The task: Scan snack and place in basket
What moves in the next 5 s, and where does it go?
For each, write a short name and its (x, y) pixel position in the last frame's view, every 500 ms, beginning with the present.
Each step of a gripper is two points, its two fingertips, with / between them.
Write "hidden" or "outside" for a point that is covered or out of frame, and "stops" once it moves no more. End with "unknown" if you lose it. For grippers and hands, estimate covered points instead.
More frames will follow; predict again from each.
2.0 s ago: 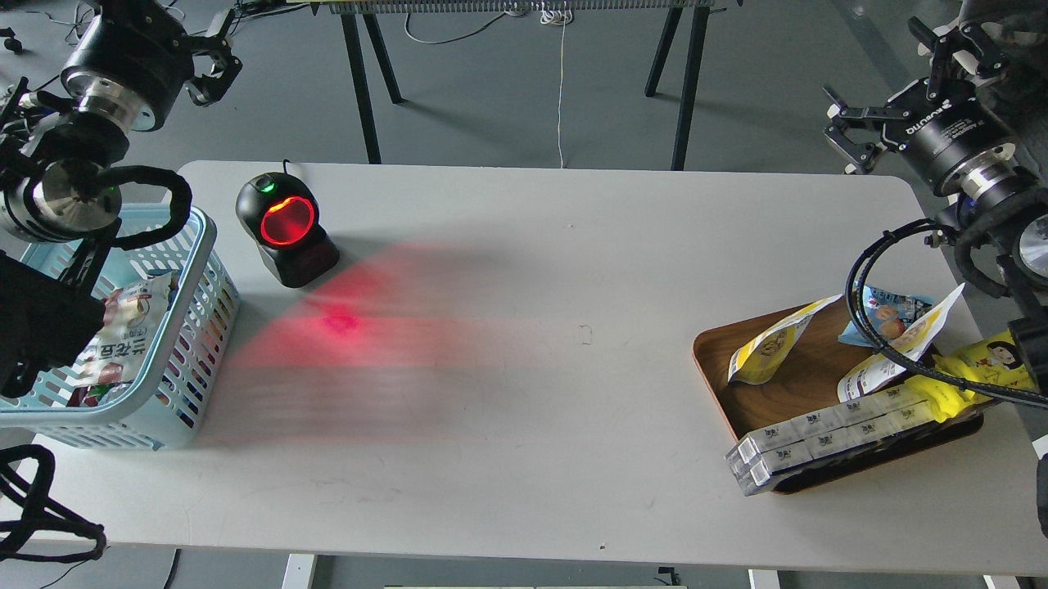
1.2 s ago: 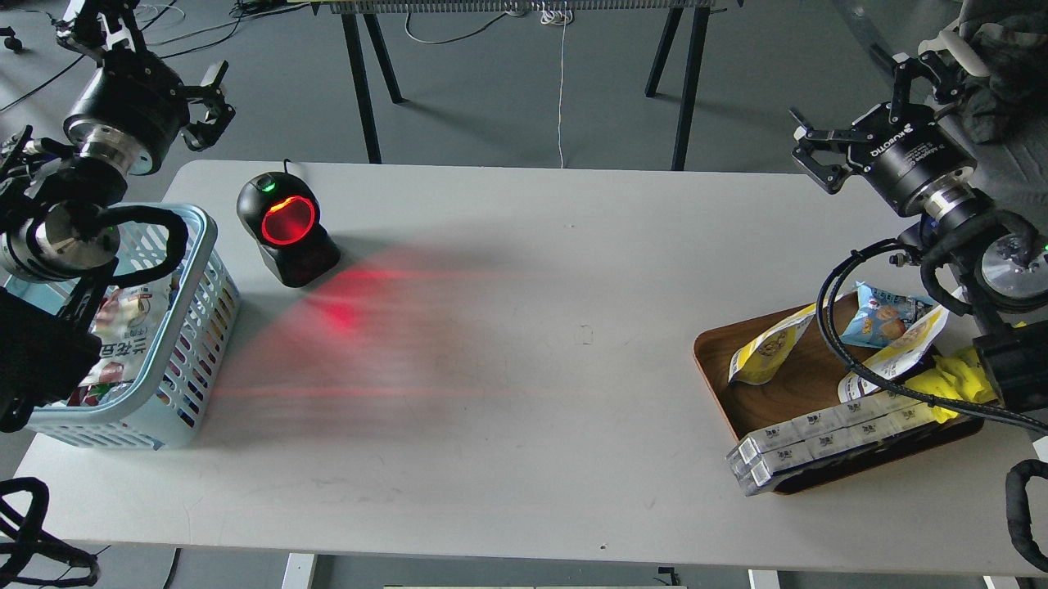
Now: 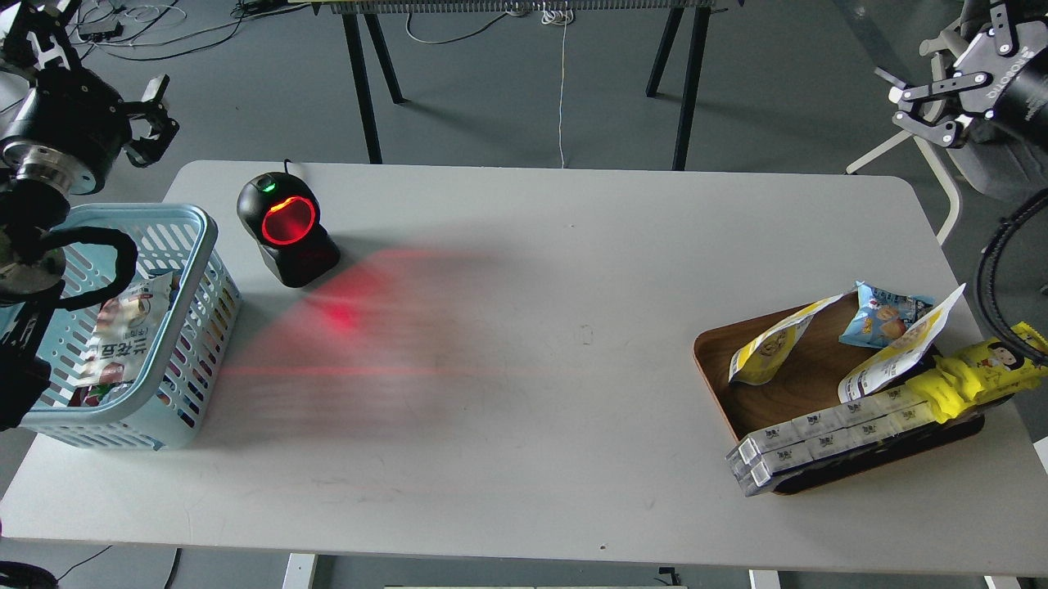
yellow and white snack pouch: (775, 344) (775, 344) (775, 344) (775, 344) (775, 344) (775, 344) (775, 344) (775, 344) (777, 342) (781, 338) (739, 254)
robot's left gripper: (98, 23)/(176, 91) (90, 8)/(171, 78) (91, 5)/(171, 75) (90, 8)/(170, 79) (96, 5)/(176, 76) (104, 8)/(183, 77) (112, 11)/(190, 80) stops
robot's right gripper: outside/(876, 64) outside/(1012, 107) outside (986, 9)/(999, 100) outside/(902, 46) (836, 100)/(884, 181) (853, 217)/(901, 291) (813, 251)/(853, 316) (787, 308)/(802, 328) (802, 316)/(802, 316) (798, 181)/(798, 181)

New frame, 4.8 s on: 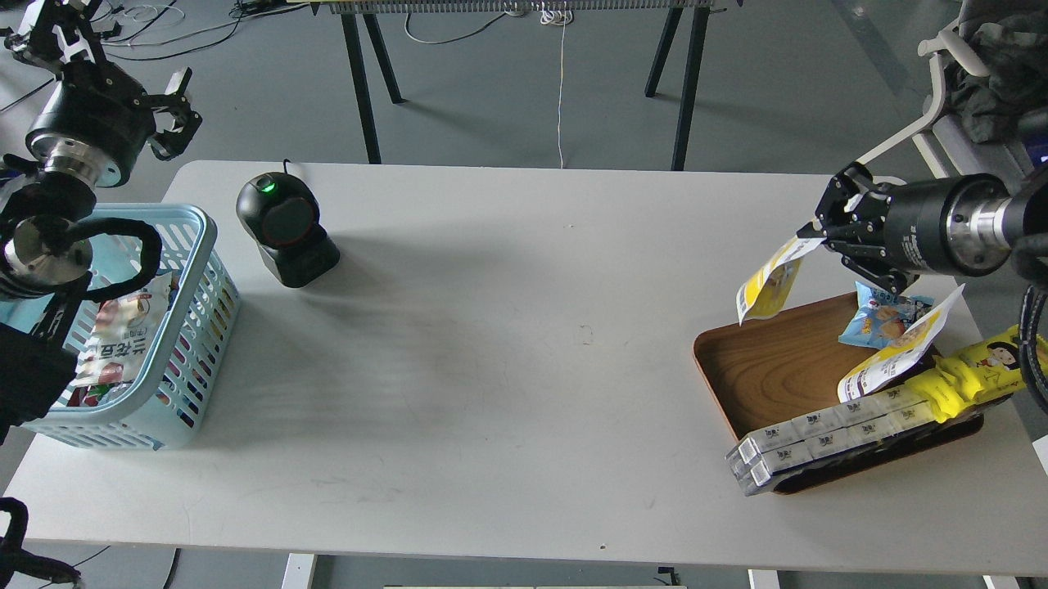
yellow and white snack pouch: (775, 278) (679, 215) (580, 165) (511, 245) (491, 274) stops
robot's left gripper: (119, 15)/(196, 83) (118, 9)/(196, 77) (117, 8)/(195, 77) (110, 11)/(188, 79) (104, 5)/(185, 73) (77, 5)/(161, 73) outside outside outside outside (62, 41)/outside
robot's right gripper: (804, 252)/(804, 252) (772, 76)/(772, 76) (612, 100)/(612, 100) (512, 204)/(512, 204) (484, 212)/(514, 264) (494, 108)/(523, 184) outside/(558, 62) outside/(637, 35) outside/(717, 44) outside/(735, 37) (810, 4)/(757, 82)

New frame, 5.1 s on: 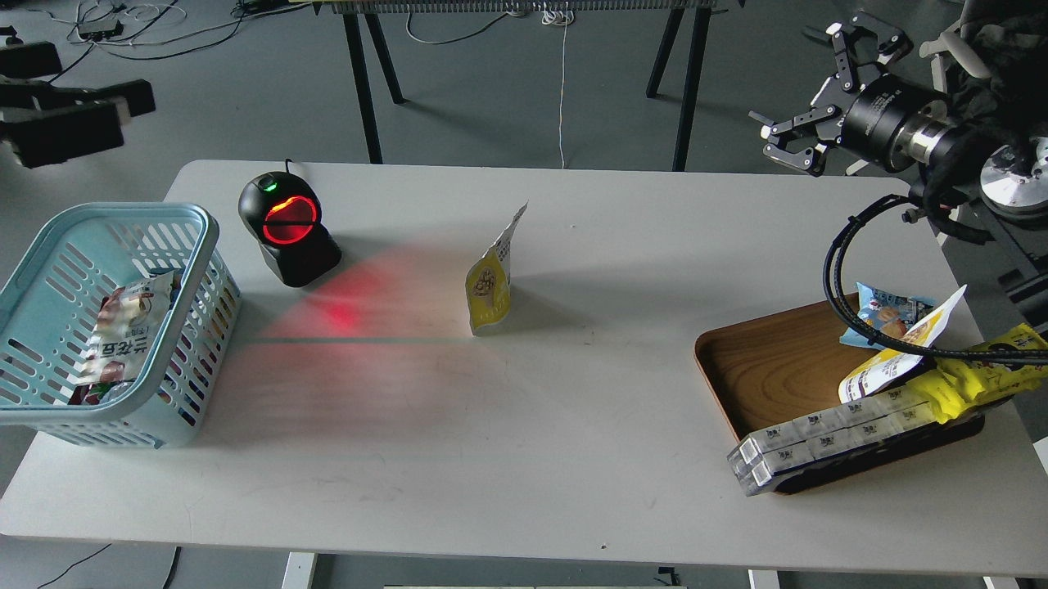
yellow and white snack pouch: (490, 280) (490, 280) (490, 280) (490, 280) (490, 280) (490, 280) (504, 281) (488, 263) (498, 275) (488, 277) (447, 267)
robot's left gripper: (112, 79)/(22, 54) (379, 148)/(305, 121) (496, 133)/(421, 116) (547, 196)/(478, 171) (539, 229)/(476, 203) (508, 234)/(495, 228) (509, 233)/(509, 233) (489, 204)/(489, 204) (511, 224)/(511, 224) (504, 222)/(504, 222) (452, 212)/(452, 212)
robot's right gripper: (803, 26)/(752, 102) (810, 54)/(760, 125) (833, 65)/(784, 135) (835, 72)/(789, 142) (833, 81)/(788, 150) (829, 85)/(784, 153) (836, 73)/(788, 142) (838, 74)/(785, 142) (837, 79)/(784, 148) (872, 51)/(815, 123) (879, 43)/(821, 116)

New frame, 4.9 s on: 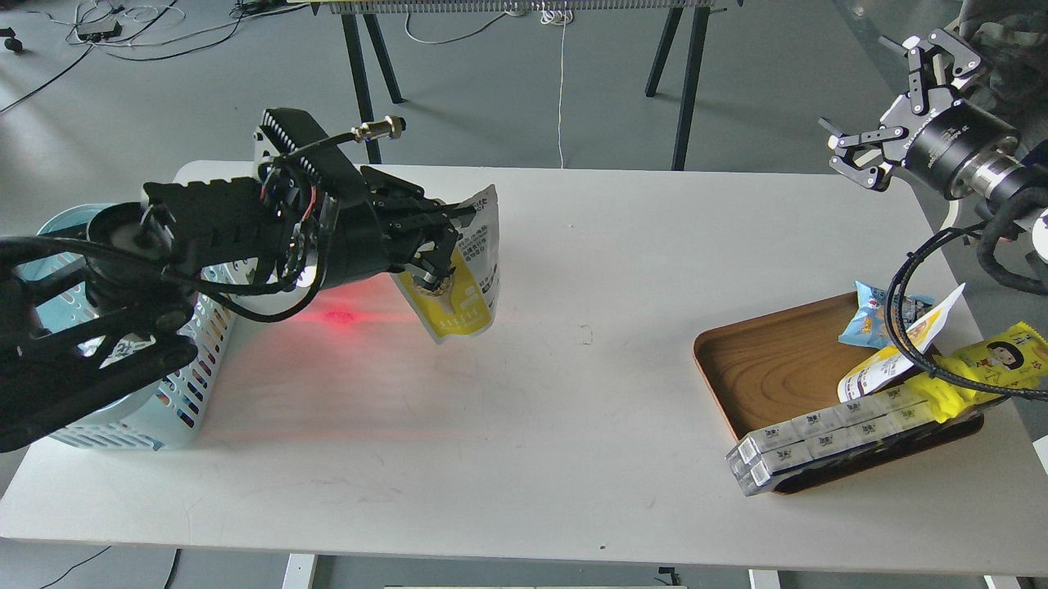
yellow and white snack pouch: (452, 270) (426, 254) (413, 238) (401, 223) (390, 203) (385, 226) (379, 242) (326, 176) (248, 88) (73, 86) (39, 216)
robot's left gripper: (462, 213)/(462, 213) (431, 197)/(431, 197) (406, 194)/(406, 194) (397, 184)/(397, 184) (399, 144)/(399, 144) (394, 172)/(394, 172) (393, 195)/(393, 195) (378, 161)/(378, 161) (230, 12)/(230, 12) outside outside
robot's right gripper: (879, 43)/(821, 117) (880, 42)/(822, 116) (885, 45)/(828, 119) (865, 59)/(813, 132) stops

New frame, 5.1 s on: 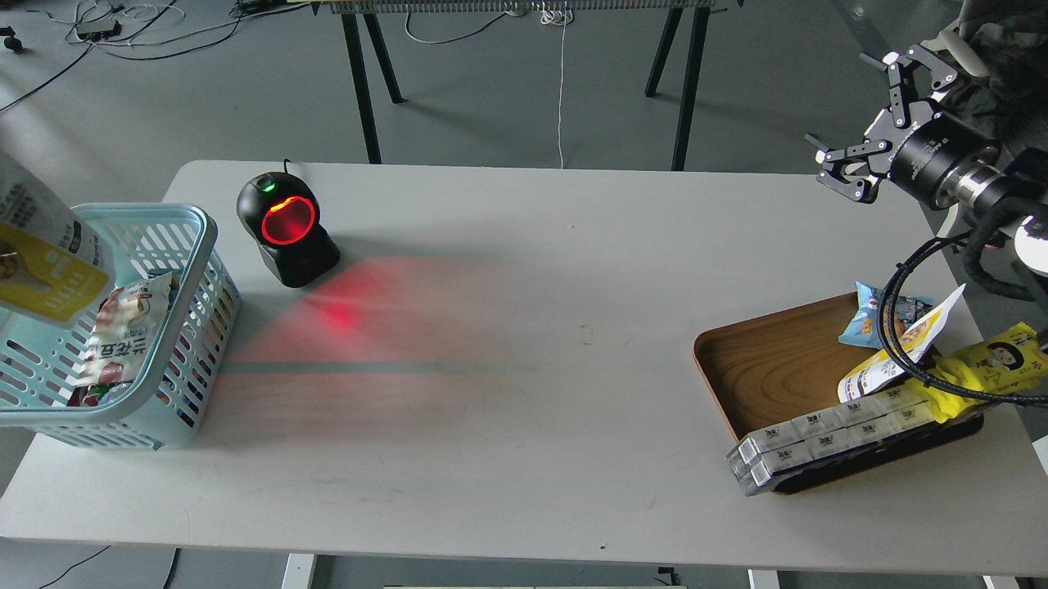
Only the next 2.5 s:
yellow and white snack pouch: (36, 250) (44, 300) (51, 348) stops
robot's left gripper: outside outside (21, 277)/outside outside outside outside
robot's right gripper: (860, 59)/(807, 132) (858, 66)/(807, 139) (858, 69)/(806, 141) (857, 59)/(806, 132) (883, 0)/(822, 79) outside/(835, 70)

